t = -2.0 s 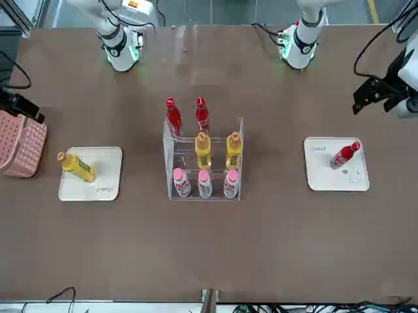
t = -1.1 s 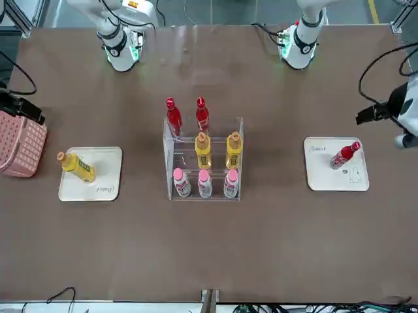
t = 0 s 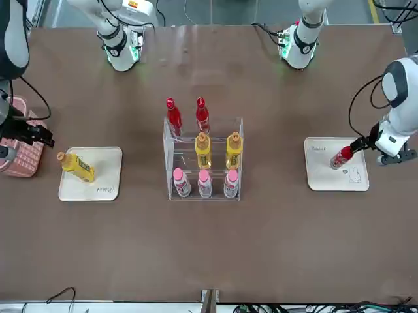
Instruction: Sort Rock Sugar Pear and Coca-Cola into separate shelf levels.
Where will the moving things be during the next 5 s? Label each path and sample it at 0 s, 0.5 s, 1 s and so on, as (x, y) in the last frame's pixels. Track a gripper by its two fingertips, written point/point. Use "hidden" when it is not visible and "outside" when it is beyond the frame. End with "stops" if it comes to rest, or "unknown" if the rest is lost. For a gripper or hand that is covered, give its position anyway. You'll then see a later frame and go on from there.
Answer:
red Coca-Cola bottle: (344, 156) (344, 156) (346, 156) (338, 147) (312, 125) (280, 108) (250, 98) (234, 98) (232, 115) (228, 120) (229, 121)
yellow pear drink bottle: (77, 167) (77, 167) (77, 167) (77, 167) (77, 167) (77, 167) (78, 167) (80, 163) (86, 155) (110, 149) (144, 149)
left gripper: (52, 147)/(54, 140) (60, 161)/(61, 153) (67, 159)/(69, 151) (68, 158)/(69, 151) (68, 160)/(70, 152) (68, 161)/(70, 153) (68, 161)/(69, 153) (68, 158)/(70, 150) (72, 147)/(74, 138) (98, 137)/(101, 128) (137, 135)/(140, 127)
right gripper: (352, 152)/(349, 145) (350, 150)/(347, 143) (354, 150)/(351, 142) (346, 140)/(342, 134) (318, 116)/(312, 110) (284, 97)/(278, 93) (255, 86)/(249, 83) (239, 86)/(232, 84) (233, 105)/(226, 103) (227, 113)/(219, 110) (229, 117)/(221, 115)

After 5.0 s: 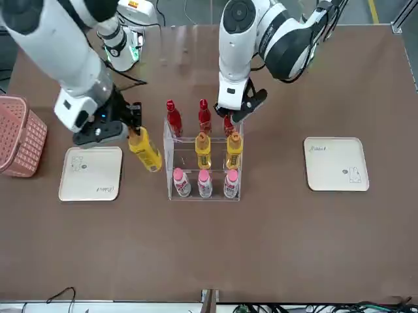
yellow pear drink bottle: (144, 149) (161, 147) (169, 146) (175, 147) (180, 148) (180, 151) stops
left gripper: (137, 135)/(140, 127) (156, 135)/(159, 128) (165, 136)/(168, 129) (171, 137)/(174, 131) (176, 139)/(179, 132) (176, 140)/(180, 133) (174, 141)/(180, 134) (154, 149)/(159, 141) (129, 158)/(133, 151) (104, 168)/(107, 160) (59, 159)/(62, 152)
right gripper: (229, 117)/(221, 115) (233, 114)/(223, 112) (268, 124)/(261, 120) (309, 135)/(305, 128) (346, 135)/(343, 128) (352, 108)/(350, 101) (347, 109)/(345, 101) (348, 111)/(345, 104) stops

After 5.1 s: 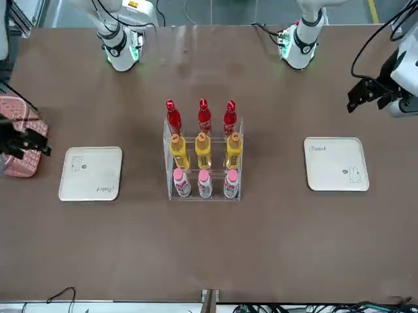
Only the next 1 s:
left gripper: (49, 156)/(52, 149) (46, 134)/(49, 127) (50, 126)/(53, 119)

